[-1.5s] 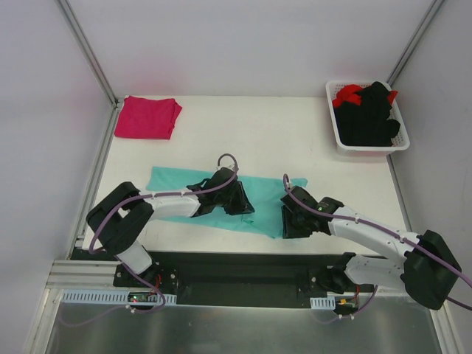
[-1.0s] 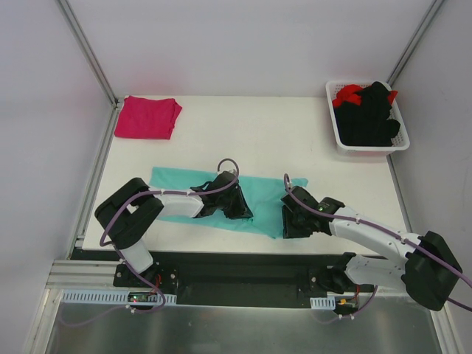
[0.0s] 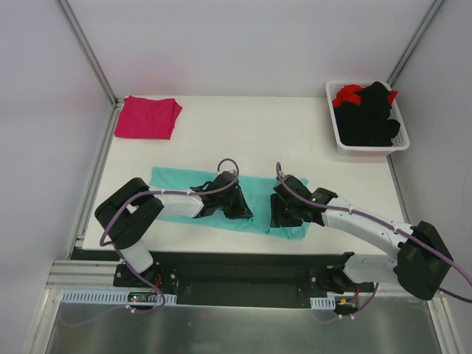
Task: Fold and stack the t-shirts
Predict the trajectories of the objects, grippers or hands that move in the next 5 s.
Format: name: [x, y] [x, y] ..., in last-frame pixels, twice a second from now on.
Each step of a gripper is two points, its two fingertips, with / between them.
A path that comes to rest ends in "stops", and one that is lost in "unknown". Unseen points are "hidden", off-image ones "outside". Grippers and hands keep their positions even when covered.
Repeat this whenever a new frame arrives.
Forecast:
robot's right gripper: [272, 225]/[282, 224] [282, 222]/[293, 222] [295, 221]/[304, 225] [290, 220]/[297, 223] [286, 219]/[292, 221] [285, 219]/[289, 220] [287, 219]/[287, 219] [290, 218]/[290, 218] [293, 218]/[293, 218] [291, 222]/[296, 224] [290, 218]/[296, 220]

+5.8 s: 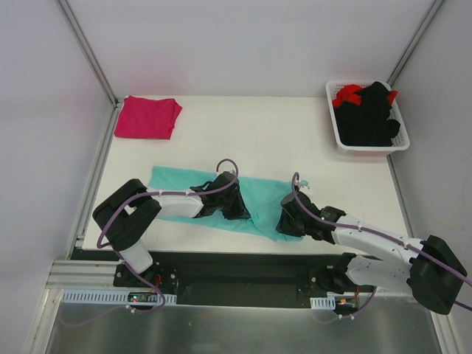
teal t-shirt: [226, 203] [224, 204] [224, 204] [224, 204] [224, 203] [229, 200] [238, 200] [247, 199] [255, 199] stops
robot's left gripper: [249, 216]/[250, 216] [237, 211]/[259, 207] [216, 200]/[240, 197] [191, 194]/[215, 188] [181, 185]/[206, 179] [176, 184]/[201, 178] [178, 190]/[202, 185] [182, 196]/[205, 188] [185, 202]/[207, 193] [184, 211]/[206, 202] [183, 212]/[206, 203]
robot's right gripper: [277, 228]/[283, 229] [273, 217]/[281, 218] [269, 215]/[277, 216] [263, 215]/[270, 216] [263, 220]/[271, 221] [275, 214]/[282, 217] [292, 208]/[299, 210] [298, 206]/[306, 208] [294, 194]/[302, 196] [302, 192]/[309, 195] [308, 188]/[315, 192]

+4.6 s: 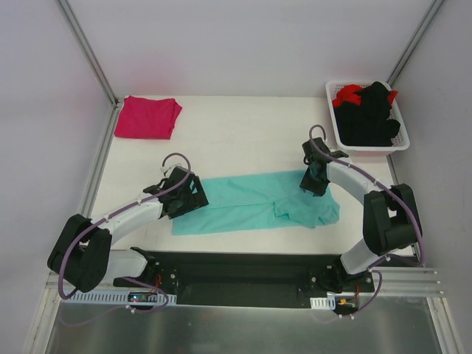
teal t-shirt: [255, 201] [256, 201] [249, 193] stops
robot's left gripper: [183, 212]/[206, 203] [183, 214]/[206, 205] [189, 223]/[213, 215] [199, 215]/[224, 209] [192, 203]/[218, 196] [183, 192]/[209, 187] [193, 189]/[216, 185] [189, 199]/[213, 195] [190, 200]/[213, 194] [190, 199]/[213, 193] [184, 209]/[207, 202]
robot's right gripper: [306, 190]/[313, 194] [307, 185]/[314, 188] [295, 165]/[300, 167] [286, 158]/[293, 161] [289, 150]/[296, 153] [273, 170]/[280, 172] [283, 178]/[289, 181] [292, 167]/[299, 170] [290, 156]/[296, 160] [290, 163]/[297, 166] [294, 163]/[300, 166]

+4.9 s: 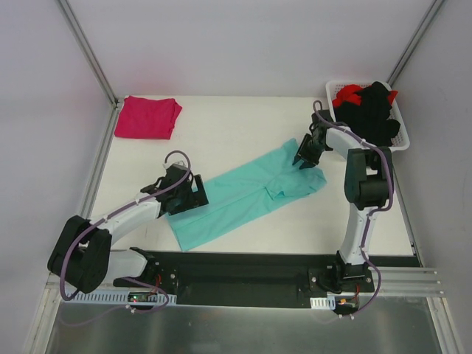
teal t-shirt: [247, 194] [245, 193] [244, 192] [244, 192] [244, 192] [244, 192] [249, 190] [252, 193] [254, 195] stops
robot's left gripper: [185, 208]/[208, 201] [191, 219]/[215, 214] [199, 222]/[223, 218] [198, 216]/[223, 213] [200, 197]/[225, 194] [207, 198]/[229, 195] [212, 198]/[233, 195] [211, 215]/[233, 211] [232, 221]/[255, 220] [239, 226]/[263, 227] [230, 227]/[255, 228]
robot's right gripper: [295, 164]/[301, 167] [291, 154]/[297, 157] [290, 152]/[296, 155] [288, 144]/[294, 147] [281, 155]/[287, 158] [288, 164]/[294, 167] [289, 162]/[295, 165] [285, 154]/[291, 157] [277, 152]/[283, 155] [272, 150]/[279, 153] [275, 150]/[283, 153]

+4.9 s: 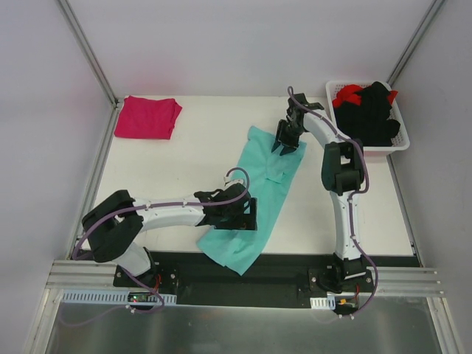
teal t-shirt: [255, 198] [255, 198] [255, 198] [255, 198] [255, 198] [250, 192] [242, 183] [234, 173] stops
robot's left gripper: [232, 227]/[257, 228] [227, 219]/[252, 220] [222, 174]/[246, 172] [251, 163]/[271, 163] [265, 154]/[283, 154] [255, 152]/[272, 148] [243, 141]/[260, 135] [226, 132]/[243, 125] [225, 122]/[242, 115] [199, 162]/[218, 152] [191, 197]/[209, 185]
robot's right gripper: [274, 151]/[281, 154] [280, 130]/[289, 133] [289, 180]/[299, 182] [298, 216]/[309, 217] [302, 225]/[313, 226] [301, 228]/[313, 229] [302, 231]/[313, 232] [302, 235]/[314, 237] [302, 235]/[314, 236] [279, 208]/[290, 209] [269, 200]/[279, 202]

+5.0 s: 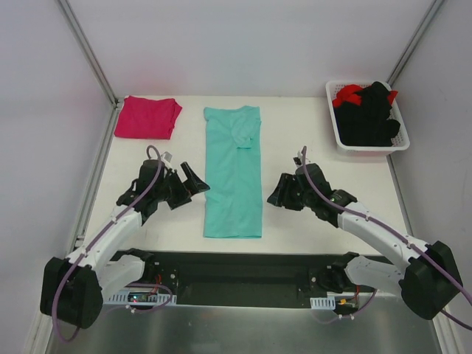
robot's left gripper: [192, 198]/[209, 187] [199, 223]/[215, 212] [201, 229]/[212, 221] [205, 231]/[210, 227] [208, 233]/[212, 229] stops
robot's right gripper: [268, 199]/[278, 202] [267, 205]/[277, 208] [265, 210]/[275, 213] [264, 213]/[273, 216] [263, 214]/[272, 217] [262, 216]/[272, 219] [262, 215]/[271, 219] [262, 224]/[270, 228] [257, 228]/[265, 232] [256, 230]/[264, 234] [253, 229]/[261, 232]

